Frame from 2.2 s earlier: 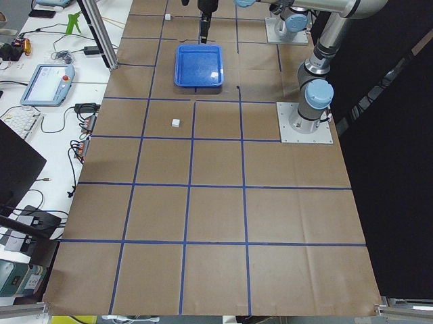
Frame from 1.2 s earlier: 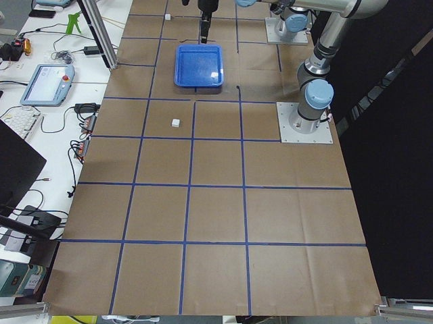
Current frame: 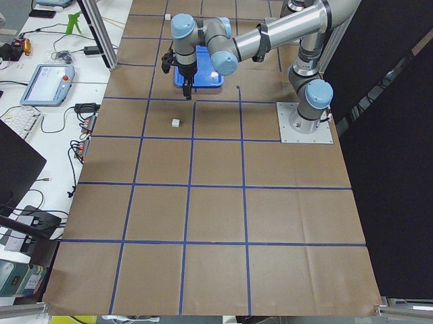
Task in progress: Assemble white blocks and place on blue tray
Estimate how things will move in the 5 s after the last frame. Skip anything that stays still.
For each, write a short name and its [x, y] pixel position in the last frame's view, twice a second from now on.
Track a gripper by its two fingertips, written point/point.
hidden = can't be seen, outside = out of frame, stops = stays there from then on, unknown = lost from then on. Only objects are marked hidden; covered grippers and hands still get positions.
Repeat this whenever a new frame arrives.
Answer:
white block: [176, 123] [176, 123] [176, 123] [176, 123] [176, 122] [175, 120] [178, 105] [186, 79] [194, 72] [201, 68] [202, 68]
robot's left gripper: [190, 98]/[192, 83] [184, 122]/[186, 107] [176, 129]/[179, 115] [176, 130]/[179, 116] [175, 126]/[176, 120] [173, 121]/[176, 115] [178, 94]/[183, 91] [185, 76]/[191, 74] [196, 69]/[202, 68] [199, 69]/[204, 68] [200, 70]/[206, 69]
robot's right gripper: outside outside outside outside outside [175, 9]/[162, 9] [176, 16]/[163, 15] [176, 18]/[163, 17] [175, 19]/[165, 18] [172, 19]/[165, 18] [169, 15]/[164, 15]

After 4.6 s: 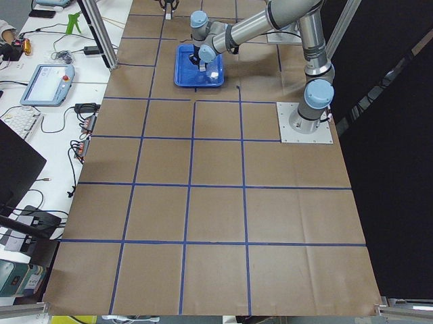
white block: [168, 16] [173, 14] [178, 11] [182, 9] [187, 23] [191, 39] [196, 52] [199, 57] [201, 62] stops
robot's left gripper: [199, 69]/[205, 68] [200, 70]/[207, 69] [196, 59]/[212, 57] [205, 41]/[222, 37] [208, 40]/[225, 34] [211, 45]/[225, 36] [209, 46]/[217, 34] [212, 46]/[213, 33] [216, 47]/[214, 33] stops
robot's right gripper: [171, 19]/[165, 18] [169, 14]/[164, 13] [172, 9]/[167, 8] [185, 11]/[179, 11] [196, 22]/[190, 23] [197, 42]/[191, 42] [201, 58]/[196, 58] [205, 62]/[199, 62] stops

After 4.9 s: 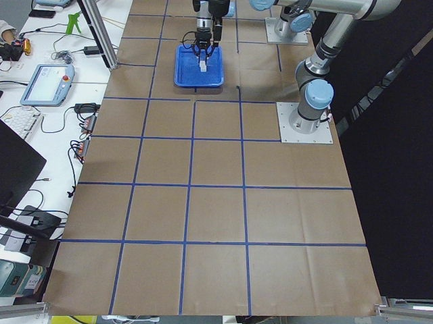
robot's right gripper: [206, 65]/[200, 65] [206, 65]/[200, 65] [207, 66]/[201, 65] [207, 66]/[201, 66] [207, 66]/[201, 66] [207, 66]/[201, 66] [209, 66]/[200, 66] [210, 64]/[197, 64] [206, 55]/[191, 53] [206, 37]/[193, 33] [204, 21]/[197, 14]

